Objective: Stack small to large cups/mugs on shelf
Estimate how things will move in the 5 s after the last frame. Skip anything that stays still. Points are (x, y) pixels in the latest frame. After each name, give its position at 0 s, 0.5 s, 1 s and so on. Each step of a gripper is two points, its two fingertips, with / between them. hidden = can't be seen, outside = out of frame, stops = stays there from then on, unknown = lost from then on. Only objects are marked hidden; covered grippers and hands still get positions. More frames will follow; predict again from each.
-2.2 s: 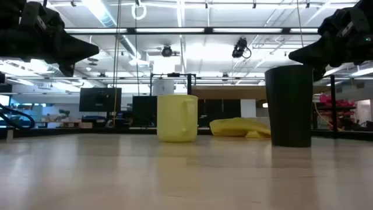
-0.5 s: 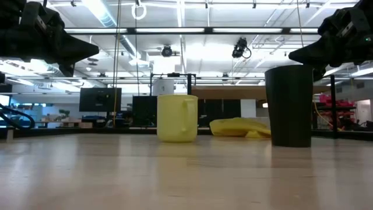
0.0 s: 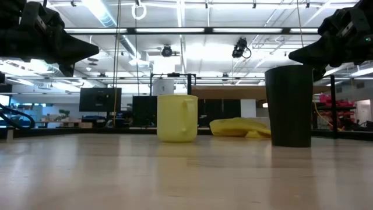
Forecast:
robot's left gripper: (100, 51)/(99, 50) (100, 44)/(100, 43) (98, 22)/(97, 20) (99, 5)/(98, 2) (133, 4)/(133, 2) (141, 15)/(142, 14) (144, 36)/(145, 34) (145, 58)/(147, 56) (145, 59)/(148, 55) (146, 67)/(149, 64) (157, 88)/(161, 86)
robot's right gripper: (290, 56)/(289, 57) (290, 56)/(289, 57) (290, 56)/(289, 57) (289, 50)/(288, 51) (290, 24)/(290, 26) outside outside outside outside outside/(257, 2) (244, 37)/(244, 38)

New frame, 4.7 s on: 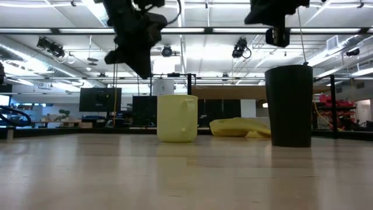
yellow mug: (177, 118) (177, 118) (186, 118) (190, 118) (194, 118) (196, 118) (190, 117) (187, 117) stops
robot's left gripper: (147, 80)/(150, 78) (158, 94)/(162, 91) (166, 99)/(170, 96) (170, 101)/(175, 98) (171, 100)/(176, 97) (171, 100)/(176, 97) (172, 100)/(176, 97) (170, 100)/(175, 97) (169, 101)/(173, 98) (170, 100)/(170, 100) (168, 101)/(173, 98)
robot's right gripper: (246, 21)/(247, 24) (247, 42)/(247, 42) (249, 43)/(249, 44) (248, 42)/(248, 43) (238, 73)/(238, 73) (229, 93)/(229, 93) (215, 98)/(215, 98) (209, 98)/(209, 98) (207, 96)/(207, 96) stops

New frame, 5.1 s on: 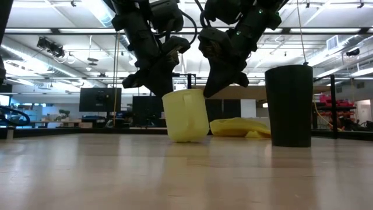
robot's left gripper: (168, 102)/(173, 98) (168, 110)/(173, 107) (172, 108)/(176, 105) (175, 96)/(179, 92) (172, 98)/(177, 95) (172, 99)/(177, 95) (168, 91)/(173, 87) (174, 81)/(177, 78) (160, 93)/(164, 91) (168, 93)/(173, 89) (166, 105)/(173, 102)
robot's right gripper: (206, 95)/(206, 95) (206, 95)/(206, 95) (210, 98)/(210, 98) (212, 99)/(212, 99) (211, 99)/(212, 99) (211, 98)/(211, 98) (213, 98)/(213, 99) (220, 97)/(221, 97) (224, 66)/(225, 66) (224, 69)/(225, 70) (223, 69)/(224, 69)

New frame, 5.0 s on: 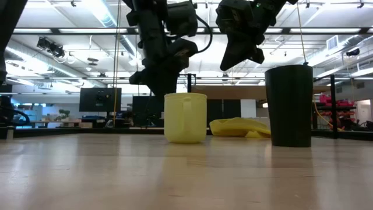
yellow mug: (185, 118) (191, 118) (200, 104) (203, 66) (207, 58) (217, 66) (217, 66) (214, 67) (214, 68) stops
robot's left gripper: (166, 105)/(173, 102) (175, 103)/(178, 101) (181, 98)/(182, 97) (190, 54)/(190, 53) (195, 47)/(195, 47) (206, 57)/(207, 57) (206, 56)/(206, 56) (204, 58)/(204, 57) stops
robot's right gripper: (223, 69)/(224, 69) (222, 68)/(223, 69) (223, 69)/(223, 69) (242, 41)/(242, 42) (241, 49)/(241, 49) (234, 54)/(234, 54) (235, 60)/(235, 60) (230, 63)/(230, 63) stops

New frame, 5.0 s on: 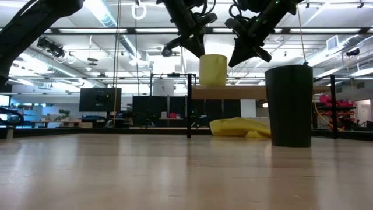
robot's left gripper: (202, 59)/(205, 57) (197, 61)/(200, 60) (194, 62)/(197, 61) (196, 60)/(198, 59) (196, 60)/(197, 59) (191, 62)/(192, 62) (193, 66)/(195, 65) (201, 64)/(202, 64) (202, 64)/(202, 64) (201, 64)/(202, 64) (198, 65)/(199, 64)

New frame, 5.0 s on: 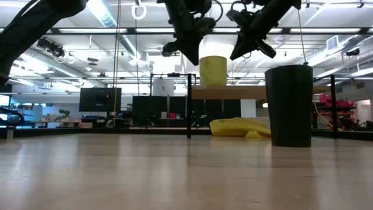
robot's left gripper: (198, 65)/(199, 64) (204, 64)/(205, 64) (204, 64)/(205, 64) (204, 64)/(205, 64) (206, 63)/(207, 62) (206, 63)/(208, 62) (207, 63)/(208, 61) stops

